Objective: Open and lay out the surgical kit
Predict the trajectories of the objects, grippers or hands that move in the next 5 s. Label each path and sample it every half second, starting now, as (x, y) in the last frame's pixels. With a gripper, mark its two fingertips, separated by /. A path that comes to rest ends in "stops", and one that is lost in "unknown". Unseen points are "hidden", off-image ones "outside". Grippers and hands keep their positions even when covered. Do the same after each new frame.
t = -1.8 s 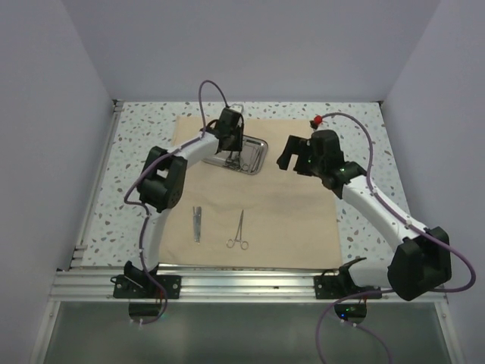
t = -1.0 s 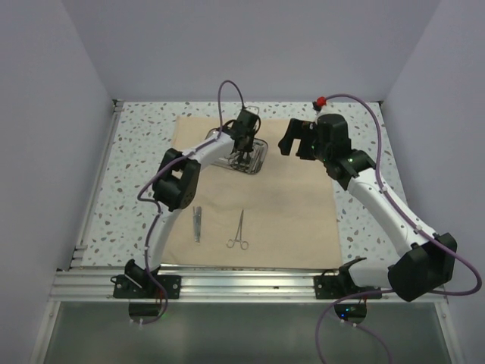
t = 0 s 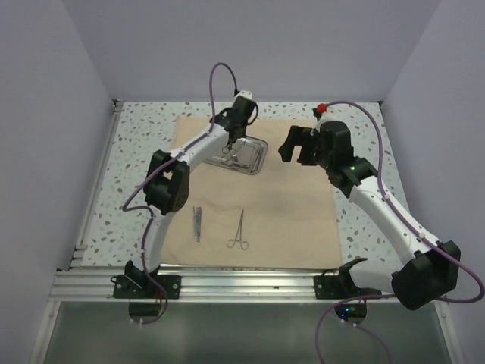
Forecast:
steel scissors: (230, 149) (227, 179) (241, 229) stops
steel scissors: (234, 162) hidden (234, 162) (234, 162) (234, 162) (234, 162) (234, 162) (234, 162) (233, 158) (230, 154) (224, 142)
robot's left gripper: (234, 131)/(234, 131) (232, 164)/(232, 164) (245, 213)/(245, 213) (232, 196)/(253, 198) (228, 147)/(243, 150) (232, 138)/(244, 142) (239, 137)/(249, 140) (239, 139)/(244, 141) (241, 136)/(243, 136) (240, 135)/(240, 135) (230, 116)/(230, 116)

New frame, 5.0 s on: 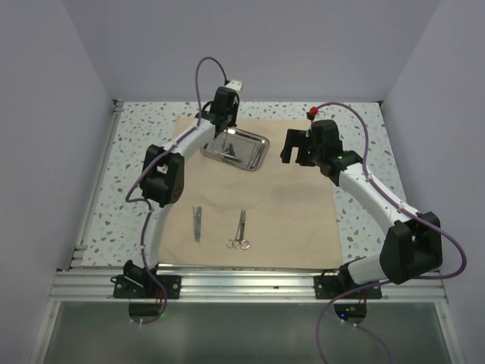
steel scissors: (242, 231) (242, 231) (242, 231) (242, 231) (242, 240) stops
steel scissors: (224, 143) (224, 136) (241, 205) (242, 232) (244, 244) stops
thin steel tweezers: (257, 155) (257, 155) (257, 155) (257, 155) (257, 155) (257, 155) (257, 155) (257, 155) (257, 155) (256, 155) (273, 144)
robot's left gripper: (230, 118)/(230, 118) (226, 113)/(226, 113) (238, 188)/(238, 188) (237, 212)/(237, 212) (230, 217)/(235, 219) (210, 190)/(228, 192) (194, 205)/(212, 208) (191, 204)/(209, 205) stops
robot's right gripper: (282, 154)/(307, 156) (282, 154)/(307, 156) (281, 156)/(306, 157) (281, 156)/(305, 158) (280, 160)/(304, 161) (272, 157)/(295, 159) (237, 144)/(254, 145) (239, 152)/(255, 153) (243, 152)/(252, 153) (247, 149)/(248, 149) (274, 139)/(274, 139)

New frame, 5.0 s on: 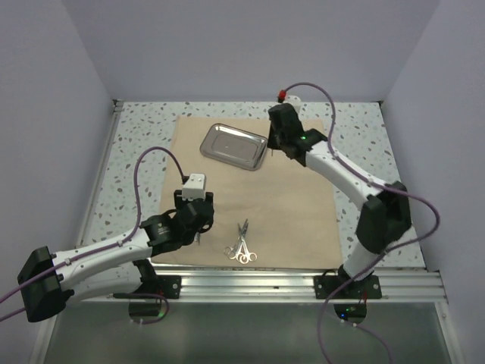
thin steel tweezers: (273, 144) (300, 199) (305, 217) (305, 225) stops
robot's right gripper: (274, 139)/(274, 139) (306, 202)/(307, 202) (300, 220)/(310, 223) (278, 189)/(302, 195) (242, 139)/(264, 142) (247, 149)/(265, 151) (251, 153)/(257, 154) (252, 152)/(258, 153) (253, 147)/(258, 148) (253, 152)/(258, 153) (257, 152)/(257, 152)

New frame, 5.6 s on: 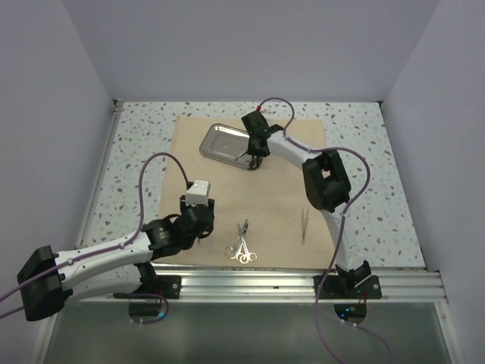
thin steel tweezers: (258, 155) (256, 153) (274, 144) (306, 225) (308, 228) stops
steel scalpel handle: (248, 151) (246, 150) (246, 150) (246, 150) (246, 150) hidden hidden hidden (246, 151) (277, 217) (289, 229)
robot's left gripper: (198, 210)/(211, 212) (198, 211)/(211, 213) (198, 211)/(211, 213) (200, 210)/(214, 213) (219, 190)/(234, 192) (233, 153)/(245, 152) (239, 147)/(251, 147) (245, 146)/(245, 146) (247, 136)/(247, 136) (281, 208)/(281, 208) (295, 225)/(295, 225)
robot's right gripper: (254, 153)/(259, 153) (256, 152)/(256, 152) (274, 141)/(274, 141) (301, 221)/(302, 222) (287, 224)/(309, 229) (291, 219)/(313, 223) (295, 222)/(318, 226) (295, 222)/(318, 226) (298, 219)/(321, 224) (312, 196)/(336, 204) (321, 198)/(345, 207)

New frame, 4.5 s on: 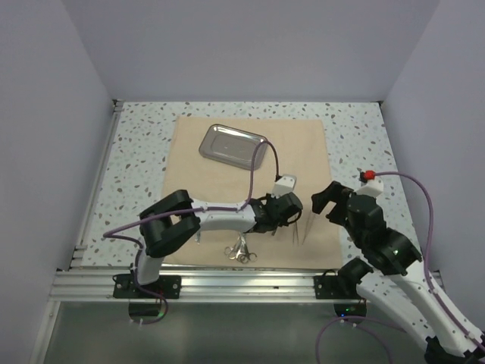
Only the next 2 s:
steel scalpel handle: (279, 221) (290, 230) (294, 233) stops
robot's left gripper: (281, 212)/(281, 212) (295, 225)/(295, 225) (282, 221)/(298, 224) (211, 201)/(228, 203) (182, 201)/(201, 201)
robot's right gripper: (314, 195)/(338, 203) (321, 198)/(345, 207) (314, 196)/(339, 201) (304, 205)/(325, 203) (306, 204)/(327, 201)

